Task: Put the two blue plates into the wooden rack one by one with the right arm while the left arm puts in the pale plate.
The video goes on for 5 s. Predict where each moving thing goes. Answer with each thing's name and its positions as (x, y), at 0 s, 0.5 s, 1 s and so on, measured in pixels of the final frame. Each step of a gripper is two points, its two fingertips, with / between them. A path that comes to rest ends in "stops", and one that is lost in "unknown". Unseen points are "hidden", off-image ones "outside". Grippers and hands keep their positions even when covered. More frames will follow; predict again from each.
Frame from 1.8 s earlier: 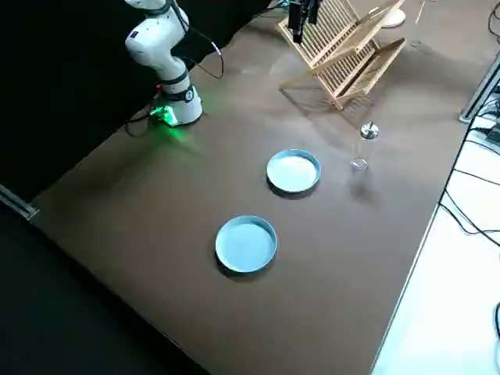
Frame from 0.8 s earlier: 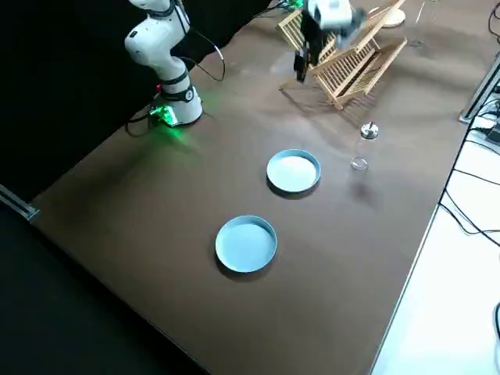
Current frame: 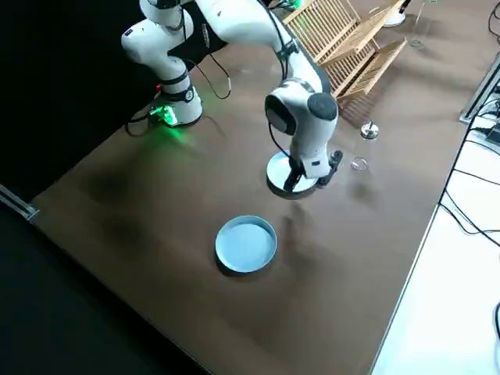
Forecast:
light blue plate: (294, 171) (293, 171) (292, 170) (292, 134) (291, 74) (296, 38) (306, 30) (317, 22) (319, 17) stops
pale plate: (388, 17) (389, 17) (389, 17) hidden hidden hidden hidden hidden hidden (345, 13) (345, 13)
left gripper: (287, 191)/(299, 171) (283, 191)/(293, 175) (280, 190)/(287, 180) (279, 153)/(284, 147) (280, 93)/(283, 89) (284, 56)/(287, 53) (293, 46)/(295, 44) (302, 37)/(304, 34) (303, 32)/(305, 30) (299, 30)/(302, 27) (297, 30)/(299, 28)

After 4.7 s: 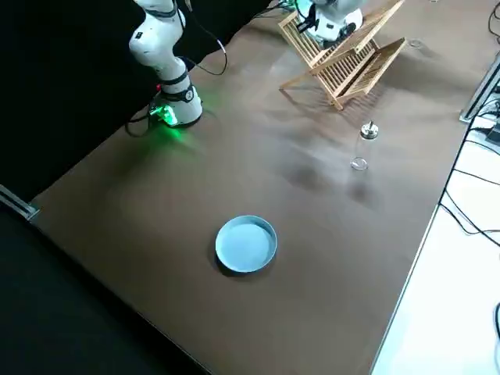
light blue plate: (317, 14) (315, 18) (313, 22) (312, 28) (314, 37) stops
blue plate: (246, 244) (246, 244) (246, 244) (246, 244) (246, 244) (246, 244) (246, 244) (246, 244) (246, 244) (242, 240) (238, 236)
left gripper: (298, 29)/(301, 27) (296, 31)/(299, 29) (294, 33)/(296, 30) (292, 35)/(296, 31) (294, 38)/(303, 28) (304, 53)/(313, 37) (274, 116)/(286, 101) (241, 183)/(257, 170) (209, 249)/(227, 238) (209, 248)/(223, 240) (210, 246)/(218, 242)

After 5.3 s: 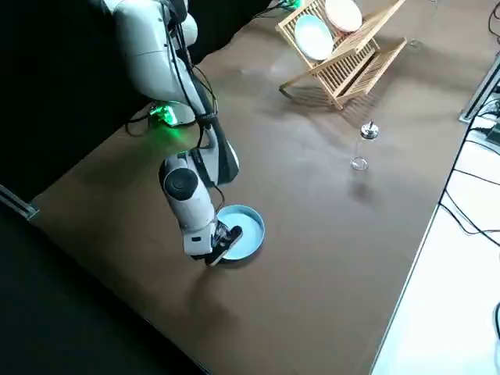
blue plate: (235, 233) (242, 198) (249, 164) (256, 126) (266, 73) (278, 37) (293, 36) (308, 35) (316, 35) stops
left gripper: (211, 245)/(215, 243) (222, 218)/(225, 215) (233, 190)/(236, 188) (243, 156)/(246, 154) (252, 98)/(255, 95) (263, 56)/(265, 53) (276, 46)/(279, 44) (290, 37)/(292, 35) (296, 33)/(300, 29) (295, 35)/(303, 27) (296, 39)/(305, 28)

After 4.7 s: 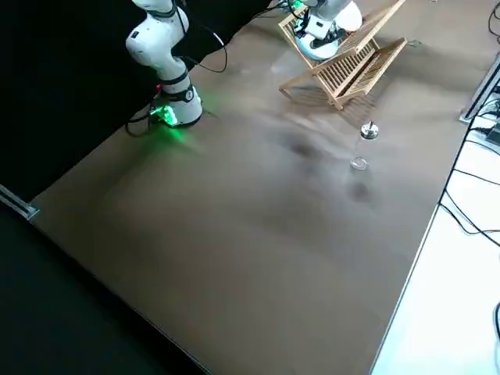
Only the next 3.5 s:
left gripper: (295, 35)/(304, 26) (296, 42)/(305, 30) (297, 48)/(307, 34) (298, 54)/(309, 37) (295, 45)/(308, 27) (292, 42)/(307, 24) (290, 48)/(307, 29) (289, 52)/(306, 33)

